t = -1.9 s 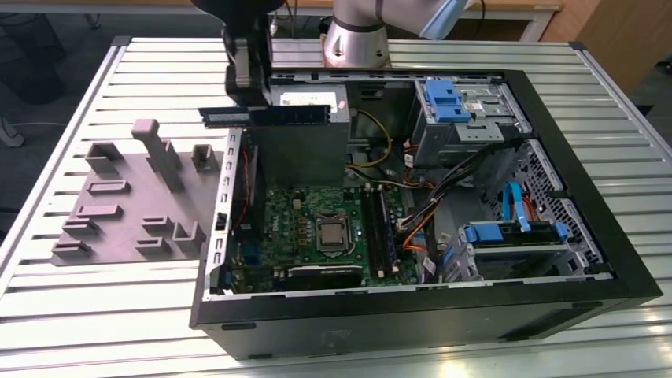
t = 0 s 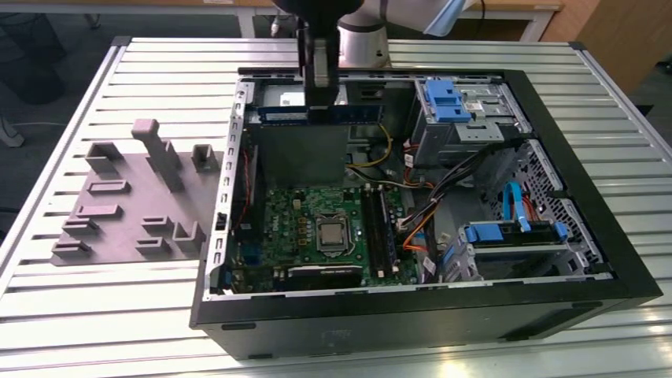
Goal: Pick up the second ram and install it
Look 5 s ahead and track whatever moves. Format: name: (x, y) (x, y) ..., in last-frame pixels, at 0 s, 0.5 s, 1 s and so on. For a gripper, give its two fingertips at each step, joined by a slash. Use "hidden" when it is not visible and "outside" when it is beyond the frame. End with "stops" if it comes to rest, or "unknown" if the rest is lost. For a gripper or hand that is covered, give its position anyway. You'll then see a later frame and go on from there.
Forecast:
blue RAM stick: (320, 116) (337, 115) (353, 114) (367, 114) stops
gripper: (316, 127)/(316, 130) (331, 127)/(331, 130) (346, 127)/(346, 130) (362, 127)/(362, 130) stops

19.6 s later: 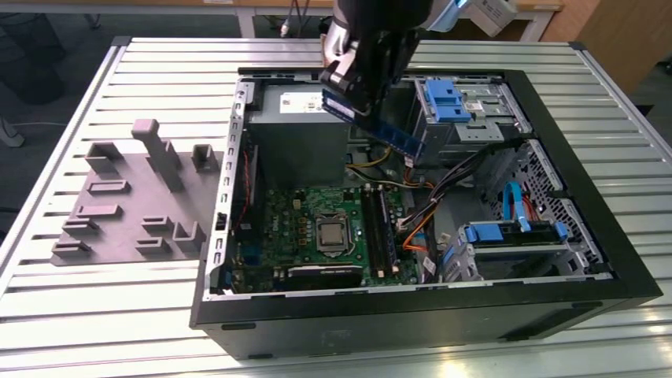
blue RAM stick: (372, 126) (372, 128) (372, 129) (372, 131) (372, 133) (372, 135) (372, 138) (372, 141) (372, 143) (373, 149) (374, 156)
gripper: (366, 134)/(364, 136) (366, 135)/(364, 136) (366, 135)/(363, 137) (366, 136)/(363, 137) (366, 137)/(363, 138) (365, 138)/(362, 139) (365, 139)/(362, 140) (365, 141)/(362, 141) (365, 143)/(361, 143) (367, 148)/(364, 148) (373, 153)/(369, 153)

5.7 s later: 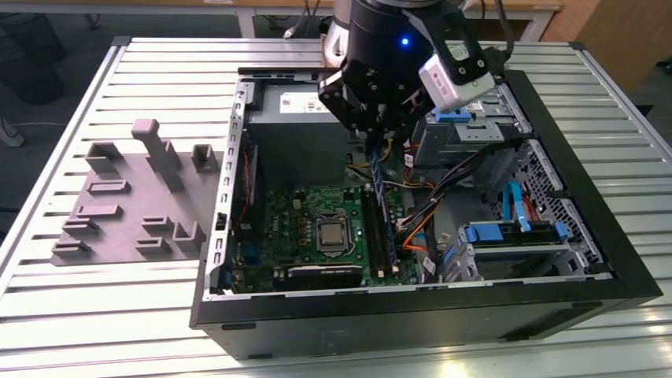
blue RAM stick: (376, 166) (379, 173) (380, 179) (380, 184) (380, 187) (381, 192) (382, 197) (382, 203) (382, 208) (381, 213) (381, 218)
gripper: (371, 159)/(368, 159) (374, 164)/(371, 164) (376, 168)/(373, 168) (375, 172)/(372, 171) (374, 174)/(371, 175) (375, 179)/(373, 179) (377, 183)/(374, 183) (377, 187)/(374, 187) (376, 191)/(373, 191) (375, 194)/(372, 194) (374, 198)/(371, 198)

